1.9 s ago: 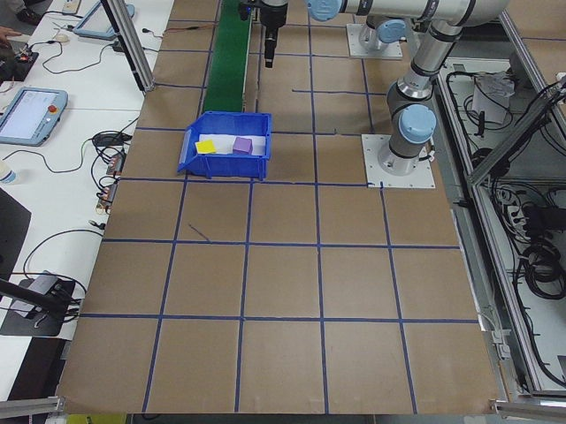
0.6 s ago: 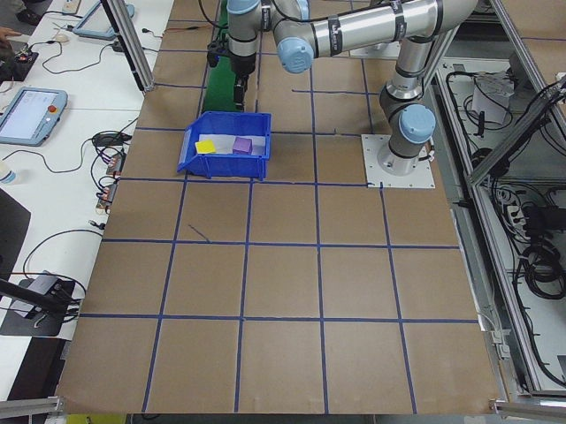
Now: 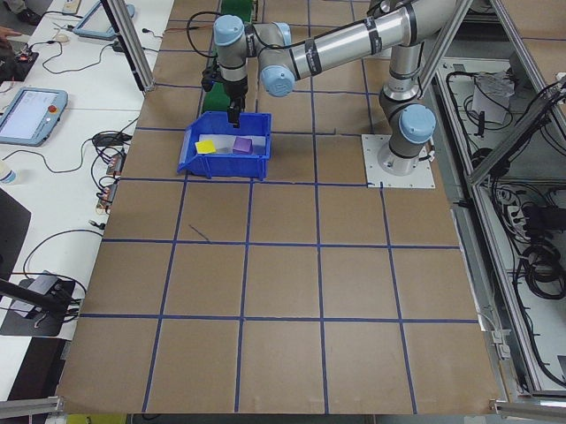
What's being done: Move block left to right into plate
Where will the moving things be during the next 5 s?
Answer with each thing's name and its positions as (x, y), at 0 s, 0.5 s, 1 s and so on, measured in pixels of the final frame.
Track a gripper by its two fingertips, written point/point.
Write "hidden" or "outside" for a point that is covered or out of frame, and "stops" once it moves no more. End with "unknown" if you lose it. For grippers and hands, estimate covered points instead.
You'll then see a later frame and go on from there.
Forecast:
purple block: (242, 147) (242, 147) (242, 147) (242, 147) (241, 144) (239, 138) (234, 107) (229, 82) (228, 87) (226, 92) (225, 92)
black robot gripper: (235, 128)/(237, 123) (235, 137)/(237, 132) (235, 147)/(238, 141) (235, 152)/(238, 146) (235, 150)/(239, 144) (235, 142)/(239, 137) (232, 110)/(235, 105) (228, 85)/(232, 80) (226, 90)/(230, 85) (223, 94)/(227, 90) (220, 91)/(225, 87)

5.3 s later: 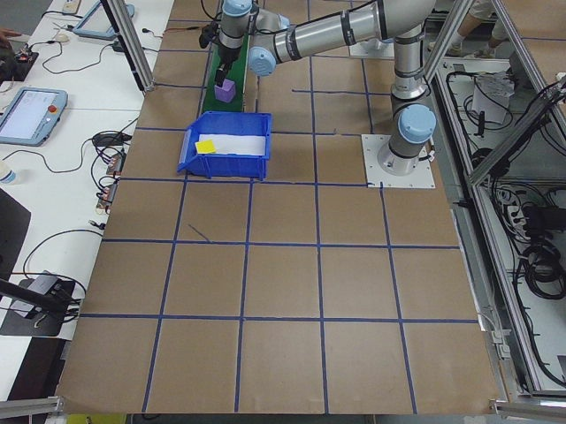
purple block: (225, 90) (226, 85) (227, 81) (227, 76) (228, 70) (228, 64) (229, 60) hidden hidden hidden hidden
yellow block: (205, 148) (205, 148) (205, 148) (205, 148) (205, 148) (205, 148) (204, 148) (201, 130) (203, 114) (210, 103) (217, 93)
black robot gripper: (218, 87)/(223, 82) (216, 104)/(220, 99) (214, 121)/(216, 116) (212, 139)/(213, 133) (213, 147)/(213, 140) (214, 154)/(213, 147) (213, 154)/(213, 147) (209, 134)/(210, 128) (210, 118)/(212, 113) (216, 107)/(218, 102) (222, 96)/(224, 91)

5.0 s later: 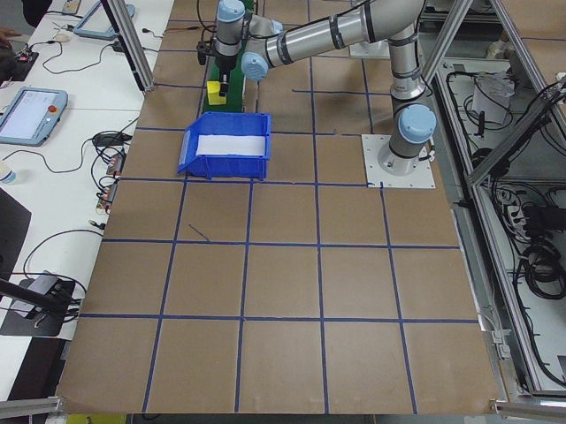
purple block: hidden hidden hidden (233, 29) (234, 25) (235, 20) (236, 16) (236, 13) (237, 9) stops
yellow block: (217, 93) (219, 90) (222, 87) (225, 84) (225, 79) (226, 74) (227, 68) (227, 63) (228, 58) (229, 54) (229, 50)
black robot gripper: (222, 96)/(224, 91) (228, 88)/(230, 83) (234, 81)/(235, 75) (239, 73)/(241, 67) (251, 68)/(252, 63) (263, 63)/(264, 59) (270, 61)/(270, 57) stops

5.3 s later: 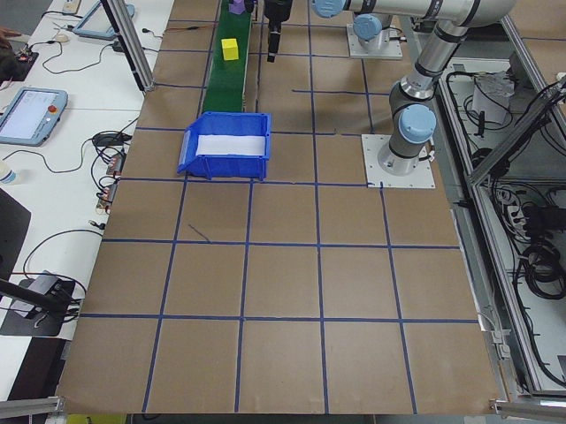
yellow block: (230, 49) (230, 43) (231, 38) (232, 34) (232, 29) (233, 25) (234, 21) (234, 16) (235, 13) (236, 10) (237, 8)
black robot gripper: (271, 63)/(272, 58) (268, 70)/(269, 65) (267, 73)/(268, 69) (268, 71)/(268, 67) (268, 68)/(269, 65) stops

